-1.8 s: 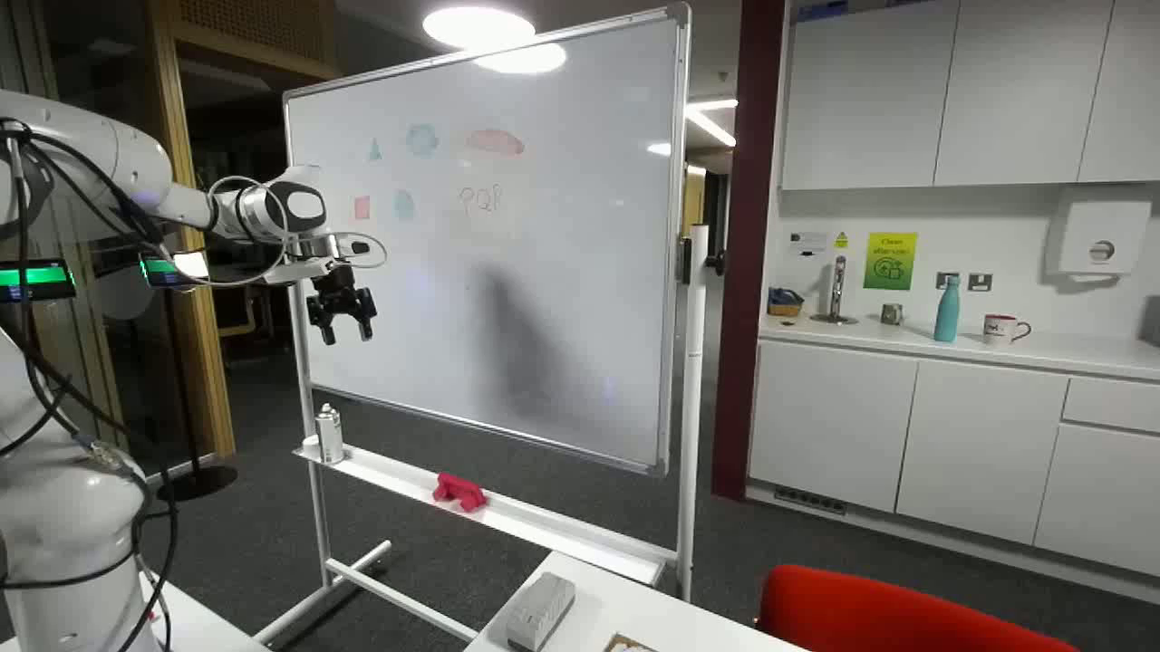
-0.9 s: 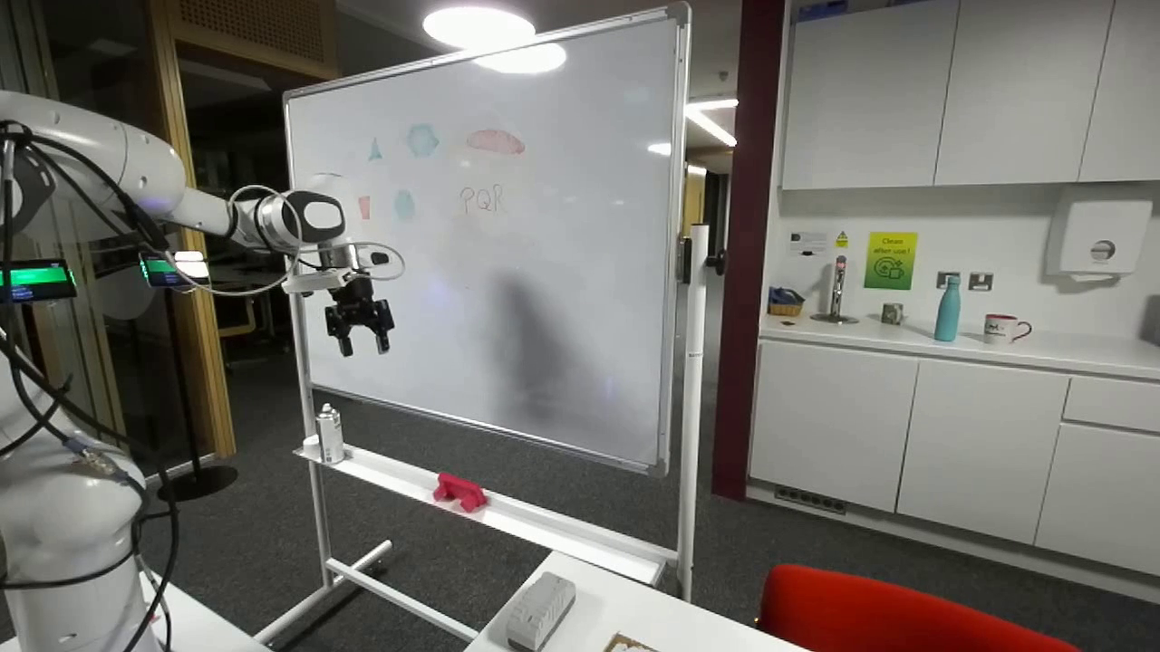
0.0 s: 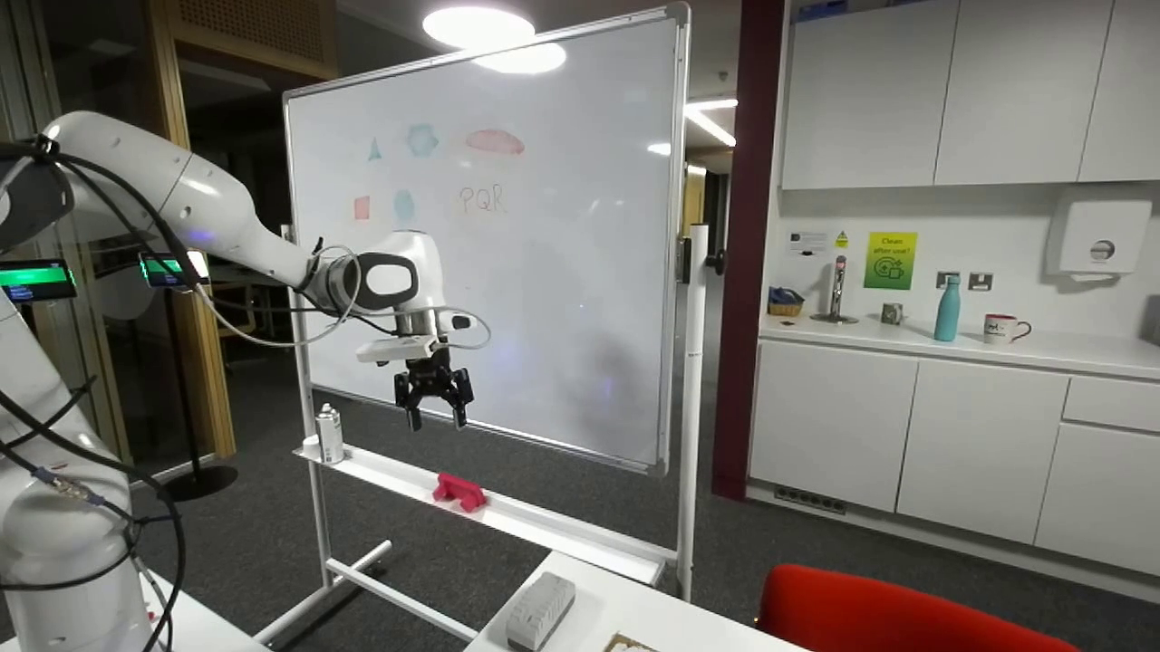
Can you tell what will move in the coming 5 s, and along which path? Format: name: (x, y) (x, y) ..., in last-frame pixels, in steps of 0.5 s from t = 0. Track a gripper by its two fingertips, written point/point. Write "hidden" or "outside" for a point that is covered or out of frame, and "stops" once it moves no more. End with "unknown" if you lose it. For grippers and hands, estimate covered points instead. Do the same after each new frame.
gripper: (461, 429)/(421, 430) (461, 432)/(421, 432) (484, 457)/(440, 453) (516, 491)/(475, 478) (562, 545)/(521, 529) (586, 574)/(540, 564) (578, 574)/(534, 566) (559, 579)/(516, 568) (567, 577)/(524, 565) (555, 579)/(512, 563) (556, 600)/(513, 579)

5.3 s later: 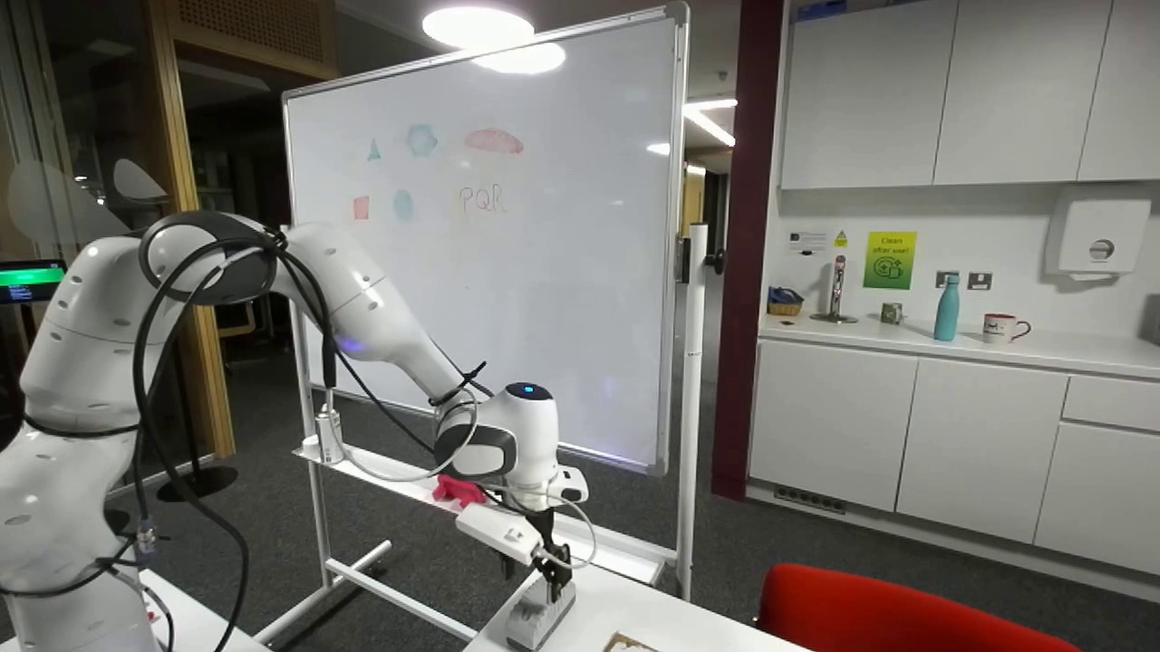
gripper: (554, 601)/(512, 579) (556, 591)/(516, 571) (565, 593)/(524, 575) (569, 600)/(528, 581) (566, 611)/(524, 591) (558, 616)/(529, 602) stops

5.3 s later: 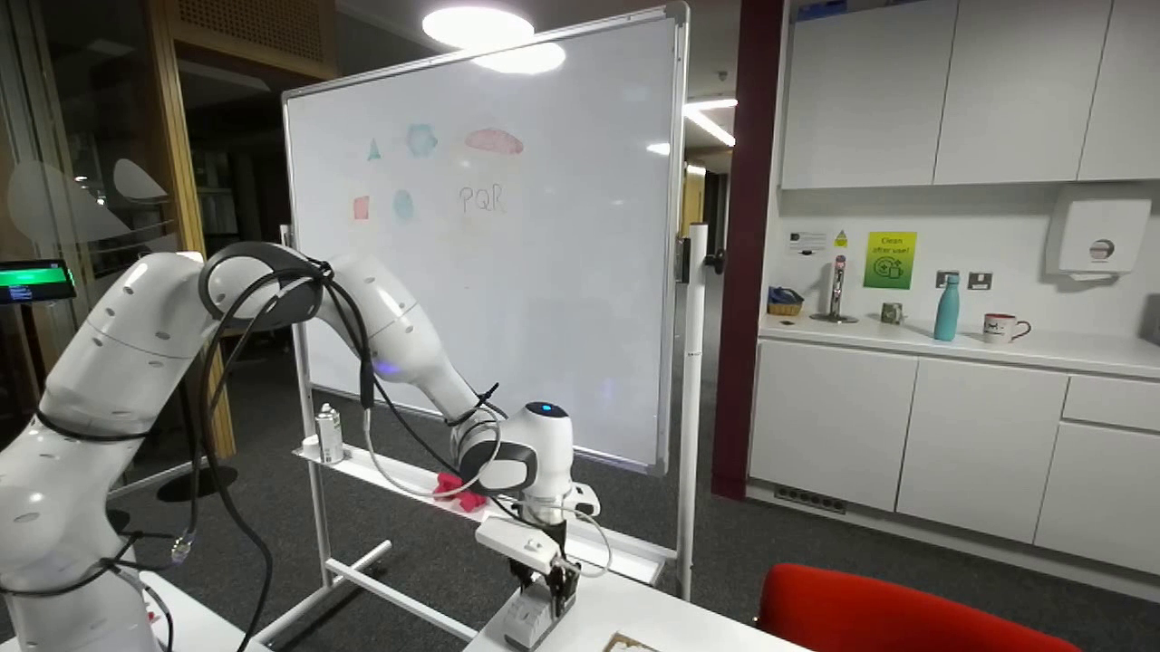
grey whiteboard eraser: (538, 610) (532, 599) (523, 582) (491, 535) (451, 520) (440, 518) (431, 506) (392, 458) (371, 431) (344, 417) (343, 417)
gripper: (557, 616)/(531, 603) (559, 615)/(532, 603) (542, 581)/(515, 577) (510, 532)/(483, 531) (467, 516)/(440, 516) (459, 517)/(432, 517) (453, 506)/(426, 506) (411, 457)/(385, 459) (390, 431)/(366, 435) (363, 415)/(338, 422) (362, 416)/(338, 423)

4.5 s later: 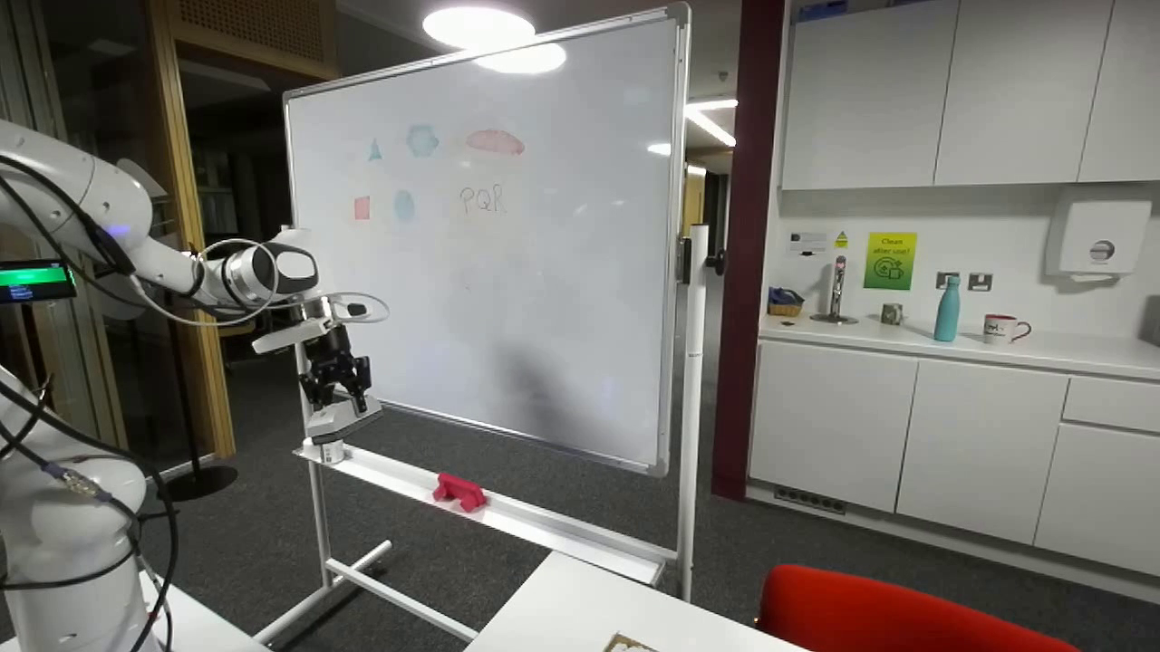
grey whiteboard eraser: (344, 417) (343, 417) (343, 417) (343, 417) (339, 393) (350, 356) (350, 351) (353, 326) (356, 302) (360, 287) (364, 271)
gripper: (364, 415)/(339, 422) (362, 416)/(338, 423) (362, 416)/(338, 423) (362, 416)/(338, 423) (359, 392)/(335, 398) (366, 352)/(344, 357) (367, 348)/(344, 353) (369, 334)/(347, 340) (371, 297)/(351, 303) (382, 262)/(362, 271) (383, 261)/(364, 270)

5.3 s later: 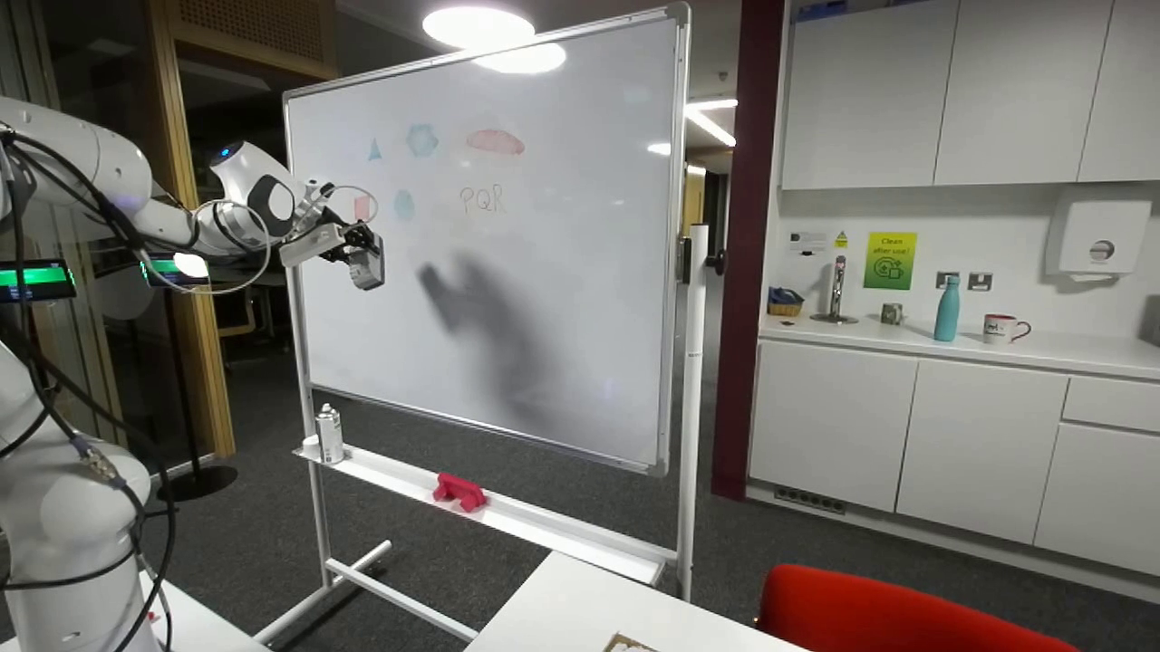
grey whiteboard eraser: (366, 261) (362, 221) (381, 201) (384, 201) (386, 204) (390, 203) stops
gripper: (380, 255)/(361, 264) (372, 215)/(354, 224) (389, 192)/(373, 203) (392, 190)/(376, 202) (394, 195)/(378, 206) (394, 196)/(379, 208) (401, 190)/(386, 203) stops

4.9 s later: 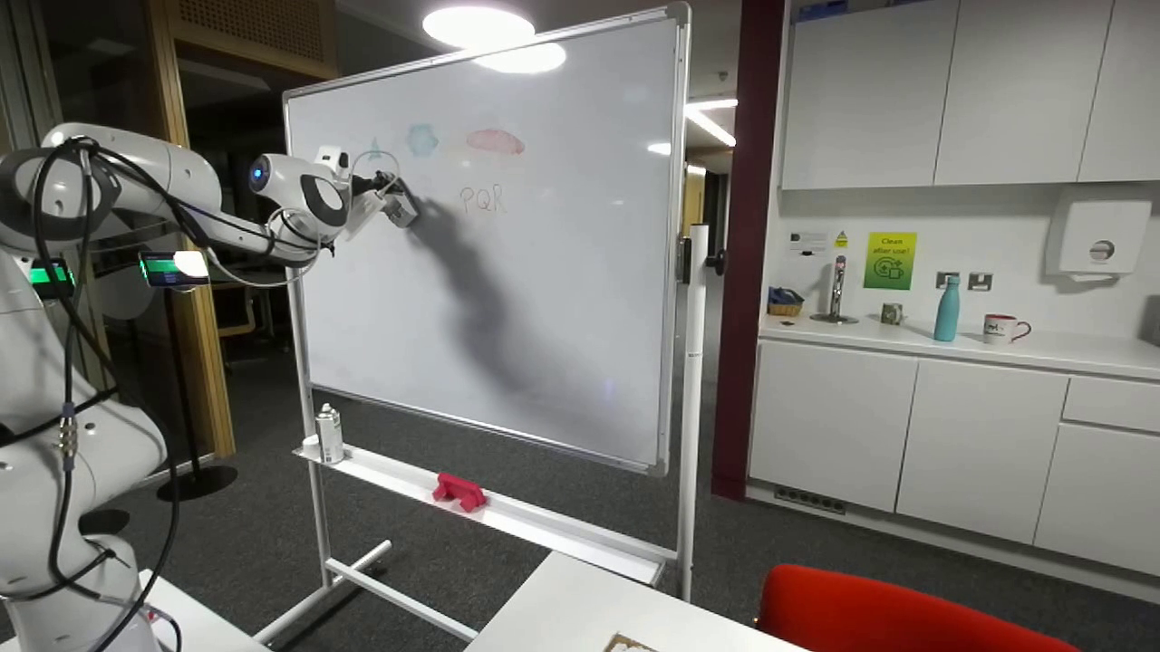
grey whiteboard eraser: (397, 203) (397, 203) (403, 192) (405, 194) (405, 205) (402, 220) (404, 217) (408, 194) (412, 171) (418, 149) (422, 138)
gripper: (402, 192)/(389, 207) (401, 192)/(390, 208) (407, 179)/(396, 195) (407, 183)/(396, 199) (406, 192)/(396, 208) (404, 213)/(393, 230) (404, 213)/(393, 230) (405, 208)/(394, 224) (410, 173)/(398, 188) (423, 132)/(412, 148) (424, 127)/(413, 143)

